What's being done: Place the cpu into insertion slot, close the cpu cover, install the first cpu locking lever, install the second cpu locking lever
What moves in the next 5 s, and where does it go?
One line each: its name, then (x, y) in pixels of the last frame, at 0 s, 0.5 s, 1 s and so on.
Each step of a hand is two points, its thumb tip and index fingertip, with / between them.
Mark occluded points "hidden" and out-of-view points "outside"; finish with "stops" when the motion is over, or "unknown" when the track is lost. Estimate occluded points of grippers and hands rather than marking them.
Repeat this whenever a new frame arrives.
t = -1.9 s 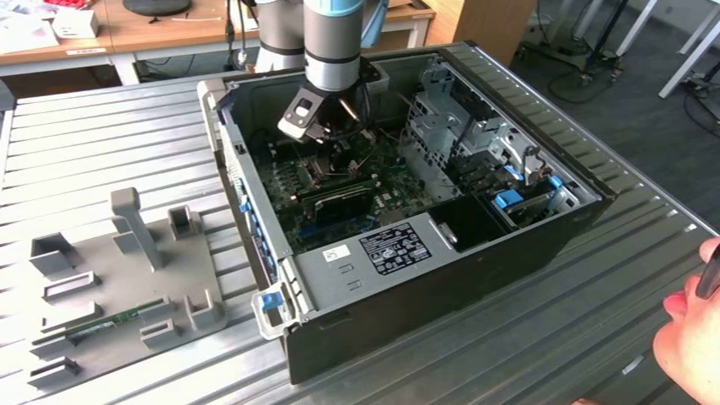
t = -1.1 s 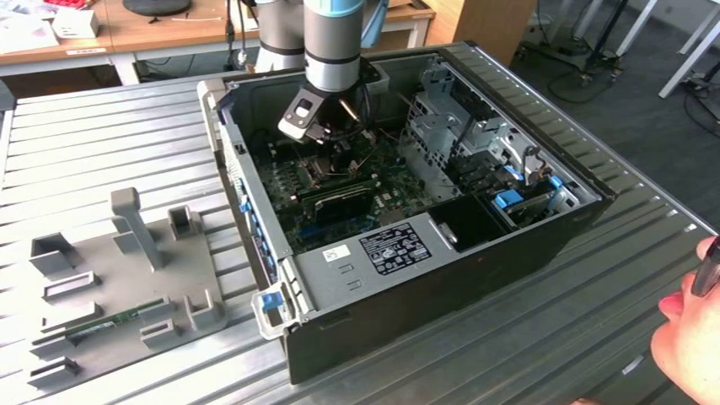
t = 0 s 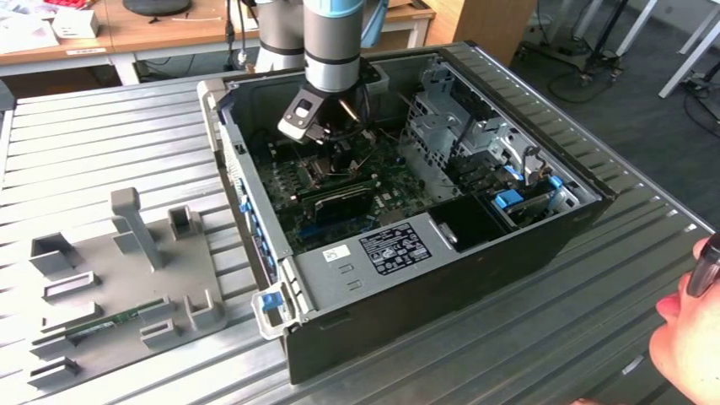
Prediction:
human hand: (684, 277)/(699, 245) (683, 278)/(697, 247) (682, 278)/(696, 247) (682, 276)/(696, 246) (682, 275)/(696, 245) (681, 275)/(696, 245) (685, 277)/(701, 245) (694, 282)/(710, 251) (702, 286)/(718, 256) stops

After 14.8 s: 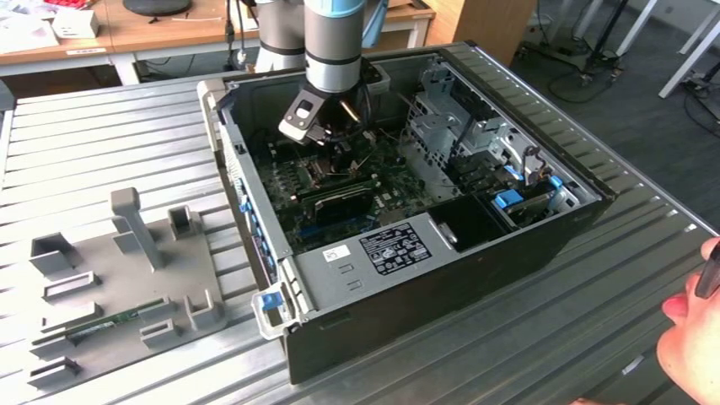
human hand: (691, 279)/(706, 246) (688, 281)/(704, 249) (685, 283)/(701, 252) (682, 285)/(698, 255) (679, 287)/(695, 258) (678, 288)/(693, 259) (676, 289)/(691, 260) (678, 292)/(691, 263) (680, 295)/(692, 266) (683, 296)/(696, 266) (689, 297)/(702, 268)

